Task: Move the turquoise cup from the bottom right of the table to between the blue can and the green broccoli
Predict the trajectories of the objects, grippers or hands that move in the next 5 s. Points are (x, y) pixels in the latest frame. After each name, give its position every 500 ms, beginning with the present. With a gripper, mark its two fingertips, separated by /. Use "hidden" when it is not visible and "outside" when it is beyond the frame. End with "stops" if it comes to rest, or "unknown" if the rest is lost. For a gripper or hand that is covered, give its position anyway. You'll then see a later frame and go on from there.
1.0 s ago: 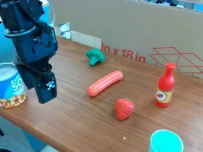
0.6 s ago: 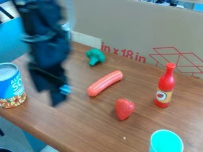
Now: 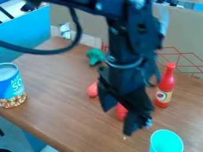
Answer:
turquoise cup: (166, 148) (166, 148) (166, 148) (167, 148) (169, 148) (166, 144) (138, 112) (99, 81) (60, 50) (53, 57) (47, 64)
black robot gripper: (107, 110)/(129, 133) (125, 119)/(148, 141) (139, 123)/(164, 145) (146, 130)/(168, 150) (150, 137)/(165, 149) (150, 134)/(157, 138) (123, 101)/(129, 104) (88, 70)/(93, 73) (52, 40)/(56, 43) (46, 48)/(49, 50) (39, 56)/(43, 58)

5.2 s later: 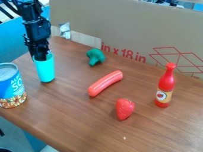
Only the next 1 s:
black robot gripper: (36, 59)/(40, 62) (33, 51)/(41, 54) (29, 38)/(41, 45)

